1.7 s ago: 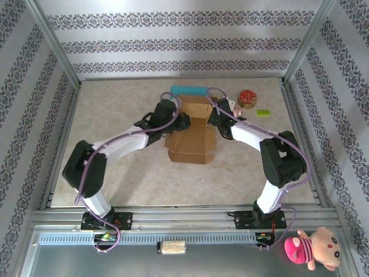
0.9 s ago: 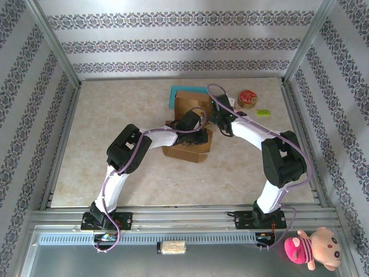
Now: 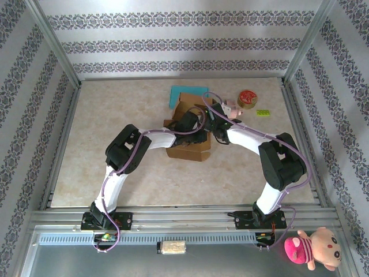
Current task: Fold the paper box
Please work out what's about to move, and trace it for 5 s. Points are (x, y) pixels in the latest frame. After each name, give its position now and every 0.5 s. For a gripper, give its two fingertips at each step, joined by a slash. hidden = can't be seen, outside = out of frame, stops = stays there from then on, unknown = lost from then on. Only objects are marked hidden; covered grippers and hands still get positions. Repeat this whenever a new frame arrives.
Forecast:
robot's left gripper: (205, 137)/(205, 137) (194, 133)/(198, 133) (172, 82)/(183, 79) (175, 104)/(186, 101) (176, 108)/(185, 104) (176, 107)/(184, 104) (176, 107)/(184, 104) (176, 107)/(184, 104) (171, 107)/(180, 103) (170, 110)/(178, 106) (170, 110)/(178, 106)
robot's right gripper: (214, 124)/(214, 125) (214, 124)/(214, 125) (214, 124)/(214, 124) (212, 125)/(213, 125) (200, 122)/(202, 122) (195, 125)/(203, 126) (213, 110)/(225, 105) (208, 113)/(215, 106) (203, 109)/(204, 108) (199, 114)/(202, 114) (198, 111)/(201, 111)

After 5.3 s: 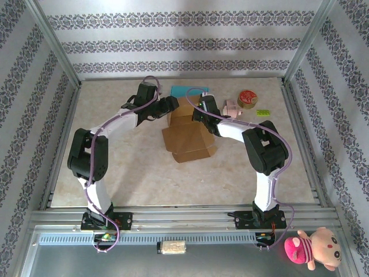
brown cardboard box: (189, 129) (211, 131) (214, 135) (205, 138) (205, 138) (205, 138) (204, 139) (204, 132) (203, 123) (202, 114) (203, 116)
robot's left gripper: (169, 110)/(178, 105) (130, 92)/(141, 88) (128, 107)/(140, 102) (134, 115)/(146, 113) (151, 100)/(163, 105) (175, 96)/(184, 105) (190, 103)/(196, 112) (190, 112)/(194, 114) (191, 112)/(191, 112) (190, 93)/(190, 93) (194, 96)/(194, 96)
robot's right gripper: (198, 110)/(198, 110) (206, 99)/(206, 98) (182, 149)/(180, 147) (179, 152)/(173, 139) (218, 117)/(241, 115) (227, 133)/(240, 138) (229, 131)/(230, 131) (228, 127)/(229, 128) (224, 124)/(225, 124) (222, 97)/(226, 98) (221, 99)/(242, 93)

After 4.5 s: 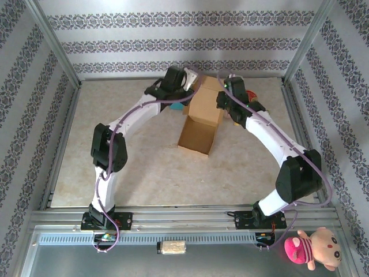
brown cardboard box: (202, 114) (203, 116) (204, 118) (205, 120) (207, 121) (208, 122) (208, 121) (207, 119) (207, 117) (208, 116) (209, 114)
robot's left gripper: (190, 93)/(190, 93) (194, 96)/(194, 96) (196, 99)/(196, 99) (186, 92)/(194, 100) (183, 86)/(191, 100) (191, 89)/(195, 99) (195, 92)/(196, 95) stops
robot's right gripper: (223, 97)/(226, 98) (220, 100)/(241, 93) (214, 97)/(220, 89) (216, 99)/(217, 95) (216, 99)/(217, 96) (215, 100)/(216, 97) (215, 100)/(215, 97) (210, 102)/(218, 90) (221, 110)/(236, 99) (228, 110)/(235, 107) (231, 106)/(233, 106)

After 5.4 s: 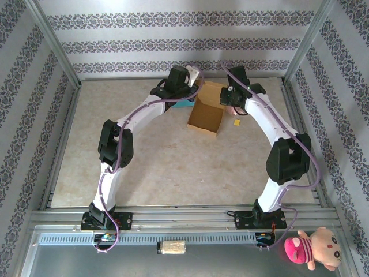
brown cardboard box: (208, 108) (203, 111) (202, 111) (202, 112) (203, 113) (204, 114) (205, 115) (205, 115) (202, 118) (202, 119) (197, 121)
robot's left gripper: (195, 87)/(195, 87) (189, 92)/(189, 92) (190, 92)/(190, 92) (189, 96)/(190, 96) (186, 112)/(187, 111) (183, 115)/(190, 114) (185, 86)/(193, 85) (185, 105)/(194, 102) (183, 122)/(189, 121) (179, 112)/(189, 107) (176, 124)/(187, 119)
robot's right gripper: (227, 99)/(229, 100) (219, 100)/(221, 101) (218, 100)/(220, 101) (218, 103)/(219, 104) (215, 123)/(219, 124) (215, 123)/(224, 125) (223, 97)/(235, 104) (217, 109)/(228, 116) (218, 125)/(230, 129) (210, 109)/(222, 114) (207, 119)/(211, 121)

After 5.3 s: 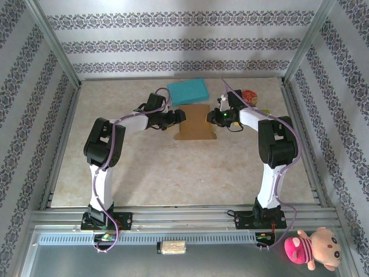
brown cardboard box: (195, 122) (199, 124) (201, 123) (202, 122) (201, 110) (195, 103) (191, 99) (194, 108) (190, 121) (186, 132) (186, 132)
robot's left gripper: (174, 124)/(185, 119) (178, 119)/(186, 112) (182, 123)/(189, 116) (191, 123)/(195, 119) (190, 113)/(193, 108) (185, 107)/(189, 101) (180, 104)/(184, 98) (157, 89)/(166, 82) (129, 93)/(148, 97) (139, 113)/(155, 121) (149, 110)/(162, 119)
robot's right gripper: (207, 121)/(210, 122) (212, 123)/(214, 125) (215, 122)/(217, 124) (215, 122)/(217, 124) (212, 109)/(224, 112) (191, 124)/(201, 107) (193, 112)/(197, 103) (195, 121)/(198, 113) (187, 129)/(188, 122) (186, 135)/(189, 122) (184, 126)/(191, 113)

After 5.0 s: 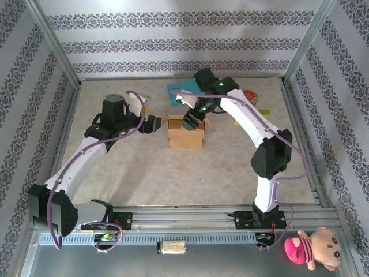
brown cardboard box: (186, 132) (186, 132) (186, 132) (187, 131) (187, 131) (187, 131) (187, 131) (187, 130) (187, 145) (187, 147) (187, 149)
robot's left gripper: (149, 110)/(162, 118) (155, 110)/(164, 113) (159, 118)/(166, 120) (166, 120)/(167, 120) (168, 121)/(168, 121) (168, 120)/(169, 120) (168, 119)/(169, 119) (168, 118)/(169, 118) (168, 128)/(169, 127) (168, 134)/(170, 133) (171, 130)/(173, 130)
robot's right gripper: (184, 126)/(191, 113) (206, 121)/(215, 119) (205, 123)/(208, 122) (205, 121)/(206, 121) (206, 118)/(206, 118) (205, 118)/(205, 118) (204, 119)/(205, 119) (203, 117)/(203, 117) (204, 129)/(204, 129) (203, 135)/(210, 136) (198, 137)/(213, 136)

